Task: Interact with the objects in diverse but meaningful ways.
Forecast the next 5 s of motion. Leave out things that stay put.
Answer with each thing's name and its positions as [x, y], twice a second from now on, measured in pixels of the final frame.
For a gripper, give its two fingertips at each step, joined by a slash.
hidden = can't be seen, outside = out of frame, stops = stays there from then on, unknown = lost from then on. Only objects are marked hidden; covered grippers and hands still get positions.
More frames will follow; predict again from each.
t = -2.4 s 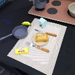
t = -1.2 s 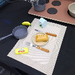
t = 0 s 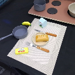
gripper: outside outside outside [27, 8]/[31, 3] [27, 14]/[29, 8] [28, 15]/[29, 9] [27, 18]/[28, 12] [27, 22]/[28, 16] [26, 24]/[27, 18] [26, 26]/[27, 19] [26, 26]/[28, 20]

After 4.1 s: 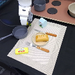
yellow toy banana: [26, 24] [26, 24] [26, 24] [26, 24] [27, 22] [28, 17] [30, 11] [34, 9] [38, 11] [42, 14] [44, 18]
gripper: [26, 24]/[27, 18] [26, 26]/[27, 20] [26, 26]/[27, 20] [26, 24]/[27, 23] [27, 23]/[27, 22] [28, 16]/[28, 14] [30, 10]/[30, 8] [34, 8]/[34, 7] [39, 9]/[39, 8] [42, 13]/[43, 11] [45, 17]/[45, 15]

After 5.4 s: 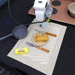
yellow toy banana: [45, 21] [41, 22] [39, 22] [37, 23] [36, 25] [34, 30] [34, 37] [33, 43] [32, 50] [31, 55] [32, 55]
gripper: [45, 20]/[45, 18] [42, 21]/[42, 20] [38, 21]/[39, 20] [38, 21]/[39, 19] [36, 24]/[37, 22] [35, 29]/[36, 28] [34, 36]/[35, 34] [33, 42]/[34, 41] [32, 48]/[33, 47] [30, 55]/[32, 53] [31, 54]/[33, 52]

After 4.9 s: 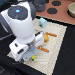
yellow toy banana: [31, 55] [33, 55] [35, 54] [35, 54] [35, 54] [35, 56] [35, 58] [35, 58] [36, 57] stops
gripper: [30, 54]/[32, 53] [32, 54]/[34, 52] [33, 52]/[36, 51] [34, 52]/[36, 50] [34, 52]/[37, 50] [34, 54]/[36, 52] [34, 55]/[36, 54] [34, 56]/[36, 54] [35, 55]/[37, 53] stops

